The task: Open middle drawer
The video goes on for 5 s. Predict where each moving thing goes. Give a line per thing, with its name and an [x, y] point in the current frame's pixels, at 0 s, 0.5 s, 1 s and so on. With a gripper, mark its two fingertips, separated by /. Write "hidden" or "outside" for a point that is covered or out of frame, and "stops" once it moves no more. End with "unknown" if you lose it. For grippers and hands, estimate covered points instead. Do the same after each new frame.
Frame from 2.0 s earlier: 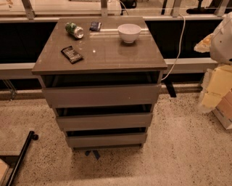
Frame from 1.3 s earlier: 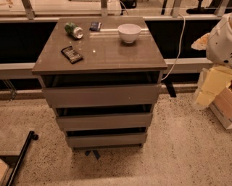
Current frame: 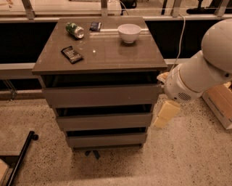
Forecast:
robot gripper with yellow fingers: [155, 128]/[158, 78] [144, 133]/[151, 87] [136, 136]/[144, 95] [131, 132]/[140, 97] [127, 137]/[138, 105] [120, 135]/[136, 108] [118, 132]/[134, 110] [118, 129]/[134, 110] [117, 126]/[133, 109] [120, 122]/[132, 109] [124, 118]/[129, 112]

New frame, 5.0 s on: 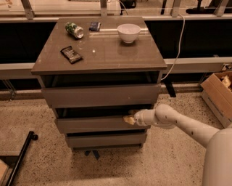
grey middle drawer: [104, 121] [104, 121] [104, 121] [104, 121] [104, 121] [104, 122] [104, 122] [104, 124] [104, 125] stops
robot gripper with yellow fingers: [124, 118]/[129, 112] [123, 119]/[126, 114] [123, 119]/[125, 114] [122, 120]/[126, 114] [119, 122]/[126, 114] [119, 126]/[129, 114] [119, 129]/[133, 114] [122, 127]/[129, 118] [122, 128]/[126, 121] [121, 130]/[125, 123] [120, 131]/[125, 125]

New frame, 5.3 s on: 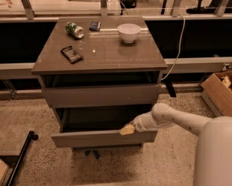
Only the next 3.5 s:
grey middle drawer: [104, 128] [104, 128] [104, 128] [104, 130] [104, 133] [105, 134] stops
robot gripper with yellow fingers: [120, 133]/[125, 126] [121, 139]/[130, 125] [121, 145]/[136, 124] [125, 149]/[137, 128] [130, 149]/[139, 130] [127, 153]/[139, 130] [128, 157]/[141, 132] [129, 159]/[142, 134]

